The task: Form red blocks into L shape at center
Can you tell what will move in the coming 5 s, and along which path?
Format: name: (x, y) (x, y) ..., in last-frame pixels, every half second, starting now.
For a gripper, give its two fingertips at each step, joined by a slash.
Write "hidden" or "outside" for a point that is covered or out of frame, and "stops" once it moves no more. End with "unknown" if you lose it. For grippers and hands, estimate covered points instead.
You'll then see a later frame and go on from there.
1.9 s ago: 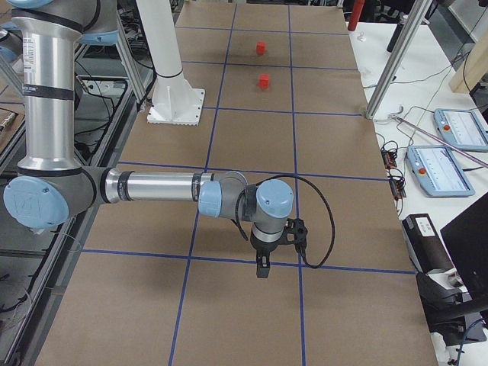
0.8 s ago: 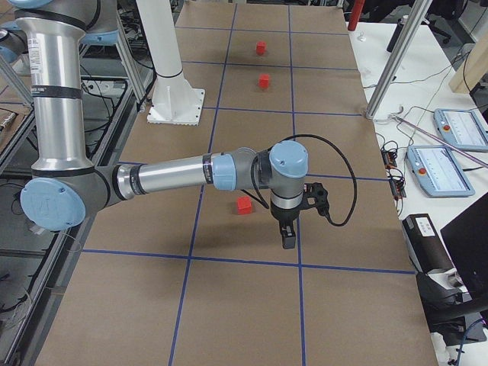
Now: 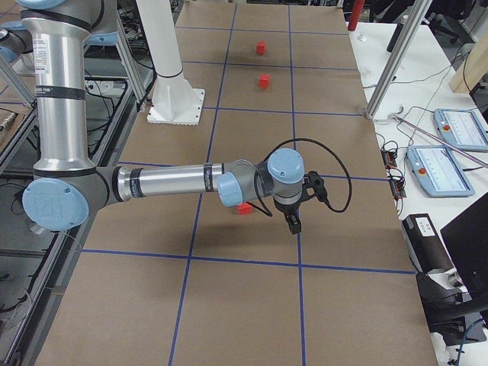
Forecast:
red block: (244, 205) (244, 205) (244, 205) (244, 205) (244, 206) (247, 196) (254, 167) (261, 138) (265, 117) (261, 113) (258, 108)
robot's right gripper: (282, 201)/(292, 225) (268, 187)/(274, 208) (251, 187)/(256, 206) (245, 191)/(249, 209) (243, 196)/(247, 214) (245, 197)/(248, 208) (263, 168)/(266, 179) (270, 131)/(272, 140) (266, 110)/(265, 117) (261, 104)/(260, 110) (258, 102)/(257, 109)

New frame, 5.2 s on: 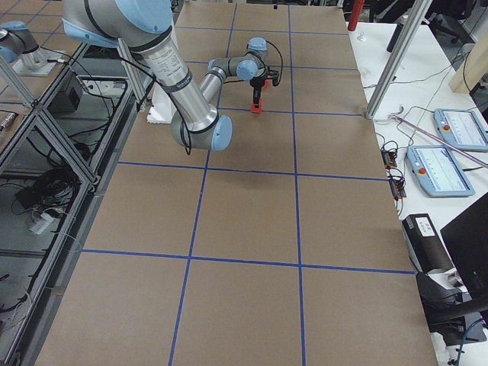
robot's left gripper: (278, 4)/(274, 11) (278, 4)/(274, 11) (278, 4)/(275, 11) (278, 4)/(275, 11) (282, 2)/(278, 9) outside/(293, 7) (304, 5)/(299, 13) (294, 35)/(289, 41) (279, 59)/(277, 66) (271, 70)/(267, 78) (270, 72)/(265, 81)
robot's right gripper: (258, 102)/(257, 109) (258, 102)/(257, 109) (257, 103)/(256, 109) (258, 101)/(256, 110) (265, 98)/(263, 110) (284, 108)/(283, 122) (307, 144)/(312, 162) (298, 213)/(307, 237) (283, 238)/(289, 265) stops

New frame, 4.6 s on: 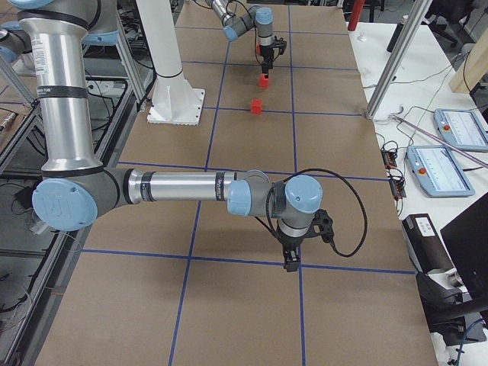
red block: (264, 81) (264, 81) (264, 81) (264, 81) (267, 80) (271, 84) (277, 95) (278, 102) (275, 104) (272, 106) (270, 107)
robot's left gripper: (270, 71)/(266, 79) (269, 73)/(264, 82) (265, 76)/(261, 85) (264, 77)/(260, 85) (264, 79)/(261, 84) (270, 81)/(269, 86) (278, 93)/(278, 99) (274, 102)/(273, 108) (271, 103)/(270, 109) stops
robot's right gripper: (281, 239)/(287, 267) (281, 240)/(287, 267) (282, 244)/(289, 271) (284, 247)/(292, 274) (284, 248)/(292, 275) (282, 250)/(289, 277) (280, 251)/(286, 279) stops

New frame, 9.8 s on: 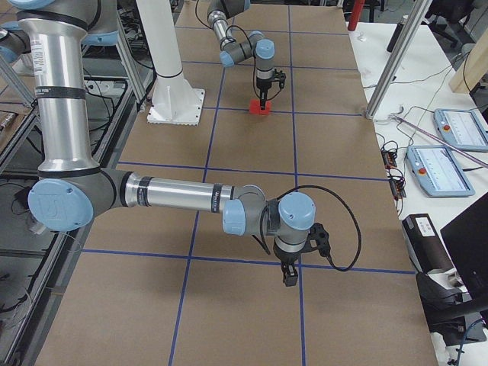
robot's left gripper: (263, 104)/(262, 111) (264, 104)/(263, 111) (264, 103)/(263, 111) (264, 99)/(262, 110) (264, 86)/(260, 96) (269, 57)/(264, 65) (269, 38)/(265, 46) (266, 35)/(263, 42) (266, 39)/(263, 45) (264, 42)/(261, 49) (262, 44)/(259, 51)
robot's right gripper: (280, 253)/(287, 280) (280, 253)/(286, 280) (280, 253)/(287, 280) (280, 253)/(287, 280) (280, 253)/(286, 281) (275, 258)/(281, 286) stops

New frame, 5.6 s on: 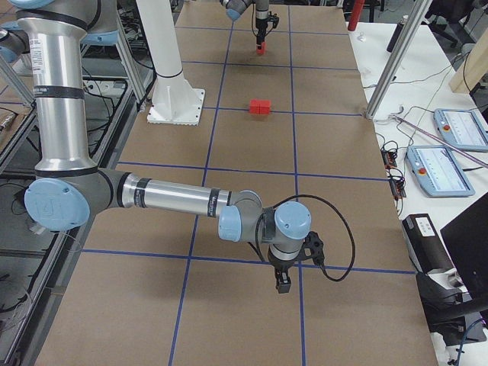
red block: (261, 48) (266, 48) (271, 48) (276, 51) (282, 57) (281, 67) (276, 78) (271, 90) (267, 95) stops
robot's left gripper: (262, 45)/(259, 51) (263, 46)/(260, 50) (273, 47)/(268, 50) (285, 45)/(278, 48) (289, 54)/(280, 56) (285, 71)/(276, 71) (277, 85)/(267, 85) (275, 93)/(265, 92) (271, 97)/(262, 96) stops
robot's right gripper: (274, 259)/(280, 287) (274, 259)/(280, 287) (274, 259)/(279, 287) (273, 260)/(278, 288) (271, 261)/(276, 290) (271, 262)/(275, 290) stops

